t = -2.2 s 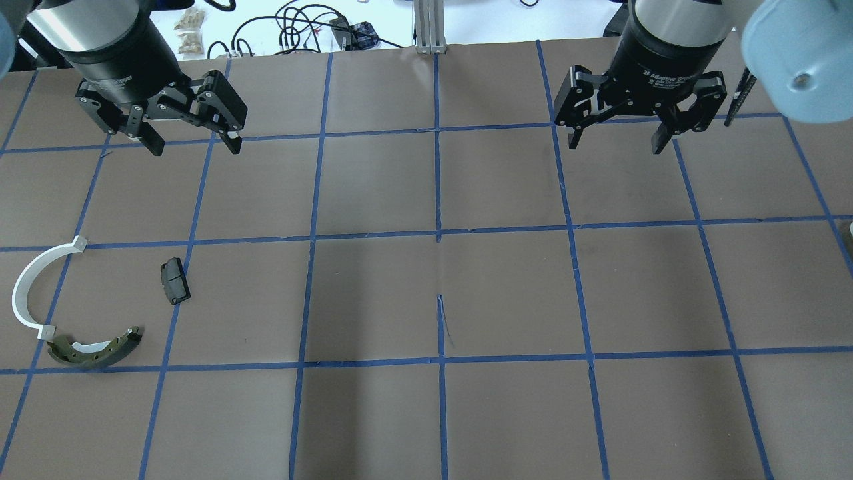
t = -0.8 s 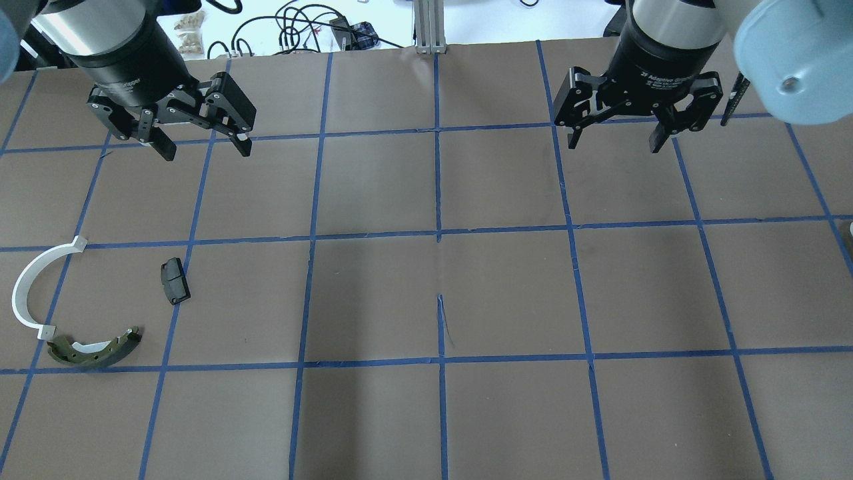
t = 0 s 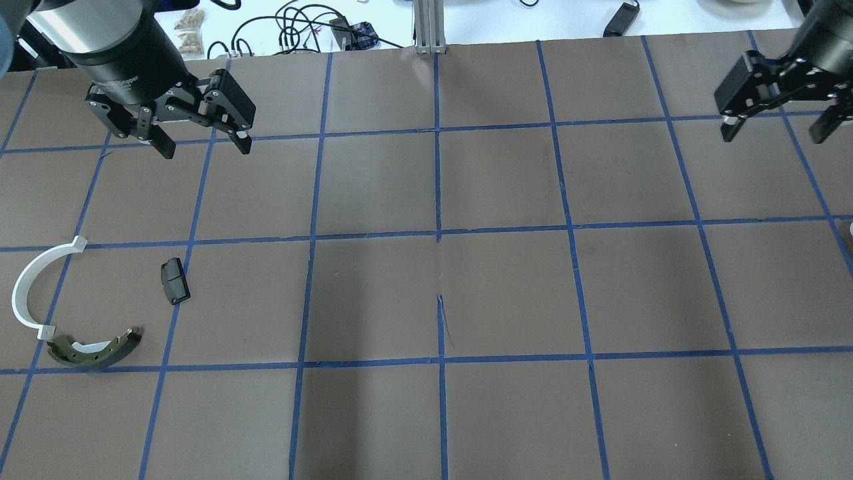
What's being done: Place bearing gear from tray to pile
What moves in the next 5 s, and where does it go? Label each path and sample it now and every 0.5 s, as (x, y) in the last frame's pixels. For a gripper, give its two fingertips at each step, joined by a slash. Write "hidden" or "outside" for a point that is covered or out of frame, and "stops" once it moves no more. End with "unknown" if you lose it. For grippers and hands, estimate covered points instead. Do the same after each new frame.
robot's right gripper: (727, 136)/(811, 137) outside outside outside outside outside outside outside outside outside (764, 181)/(776, 184)

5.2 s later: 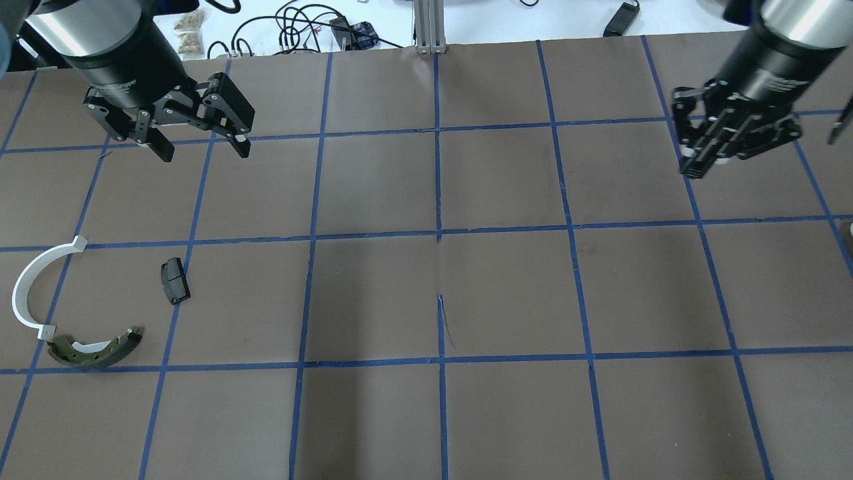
small black bearing gear: (692, 173) (524, 198) (433, 228) (395, 251) (385, 256) stops
robot's left gripper: (177, 156)/(246, 152) (175, 160)/(244, 156) (173, 162)/(242, 158) (173, 162)/(242, 158) (176, 164)/(245, 160) (231, 169)/(295, 164) (328, 204)/(383, 201) (355, 247)/(403, 242) (363, 261)/(410, 257) (366, 261)/(412, 258) (376, 258)/(406, 256)
robot's right gripper: (684, 171)/(695, 173) (502, 191)/(511, 194) (431, 226)/(439, 228) (412, 229)/(431, 233) (444, 174)/(497, 188) (629, 159)/(697, 162) (821, 173)/outside outside outside outside outside

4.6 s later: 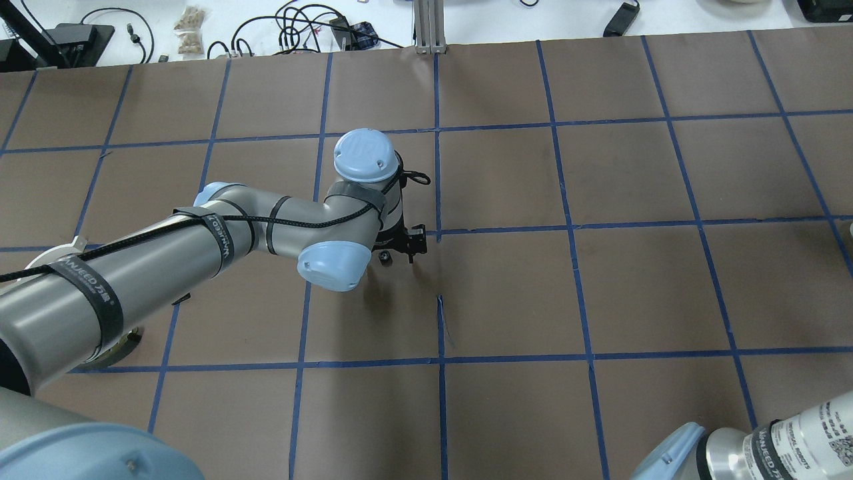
small black bearing gear: (385, 256) (388, 256) (371, 242) (285, 217) (158, 237) (115, 257) (112, 274) (121, 273) stops
small black bearing gear: hidden hidden hidden hidden hidden hidden hidden hidden hidden (751, 189) (557, 183)
robot's left gripper: (368, 260)/(411, 257) (382, 257)/(400, 256) (376, 245)/(387, 244) (285, 217)/(297, 218) (157, 232)/(167, 235) (106, 271)/(117, 272) (102, 244)/(134, 248) (136, 213)/(180, 220) (158, 207)/(204, 211) (164, 208)/(210, 210) (167, 214)/(213, 214)
robot's right gripper: outside outside outside outside outside outside outside outside outside (720, 182)/(737, 186) (532, 177)/(546, 184)

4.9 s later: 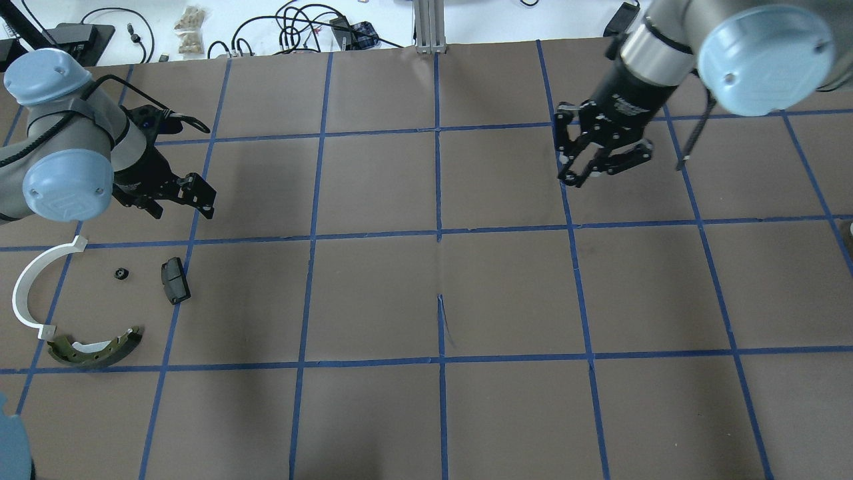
small black bearing gear: (570, 180) (496, 199) (427, 216) (415, 213) (404, 210) (394, 205) (392, 204) (392, 204) (392, 204) (376, 189) (292, 188)
robot's left gripper: (166, 213)/(212, 213) (169, 217)/(216, 217) (181, 216)/(227, 215) (193, 215)/(240, 213) (235, 215)/(283, 208) (316, 217)/(359, 197) (365, 211)/(400, 181) (375, 213)/(407, 184) (383, 211)/(403, 194) (385, 193)/(390, 190) (297, 185)/(304, 184)
robot's right gripper: (562, 176)/(576, 183) (443, 200)/(455, 206) (426, 212)/(438, 218) (418, 191)/(459, 210) (467, 150)/(516, 173) (529, 123)/(588, 140) (549, 106)/(619, 114) (566, 147)/(635, 143) (582, 122)/(653, 121) (594, 123)/(667, 124) (596, 124)/(669, 125)

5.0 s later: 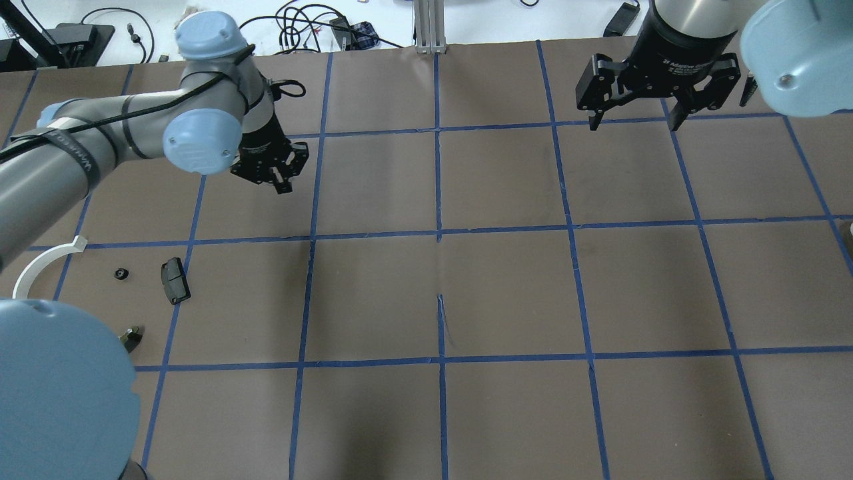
small black bearing gear: (283, 188) (198, 231) (144, 261) (143, 267) stops
robot's left gripper: (287, 188)/(294, 186) (198, 231)/(205, 230) (148, 259)/(155, 259) (147, 267)/(153, 266) (145, 265)/(152, 265) (126, 267)/(150, 266) (99, 268)/(143, 265) (102, 234)/(150, 231) (163, 167)/(221, 162) (198, 177)/(266, 171) (187, 176)/(257, 166)

